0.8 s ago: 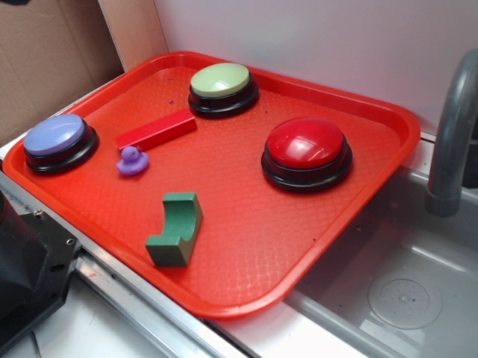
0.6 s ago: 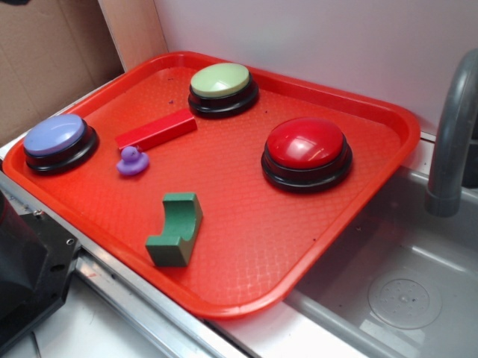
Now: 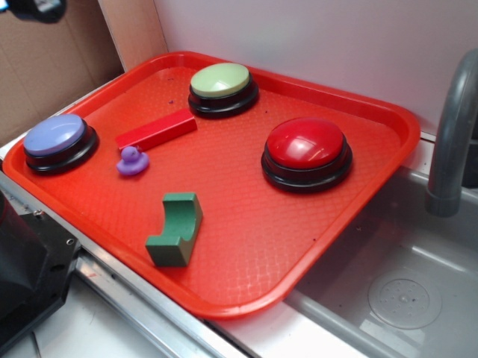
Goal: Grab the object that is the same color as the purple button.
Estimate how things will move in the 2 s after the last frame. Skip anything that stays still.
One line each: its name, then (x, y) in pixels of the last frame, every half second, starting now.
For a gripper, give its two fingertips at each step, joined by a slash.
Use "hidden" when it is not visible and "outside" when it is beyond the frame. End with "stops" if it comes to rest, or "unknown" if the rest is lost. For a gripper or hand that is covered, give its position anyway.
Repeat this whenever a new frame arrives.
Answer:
robot's right gripper: (10, 15)/(53, 21) (46, 65)/(102, 57) (86, 126)/(143, 117) (115, 165)/(168, 156) (126, 174)/(172, 167)

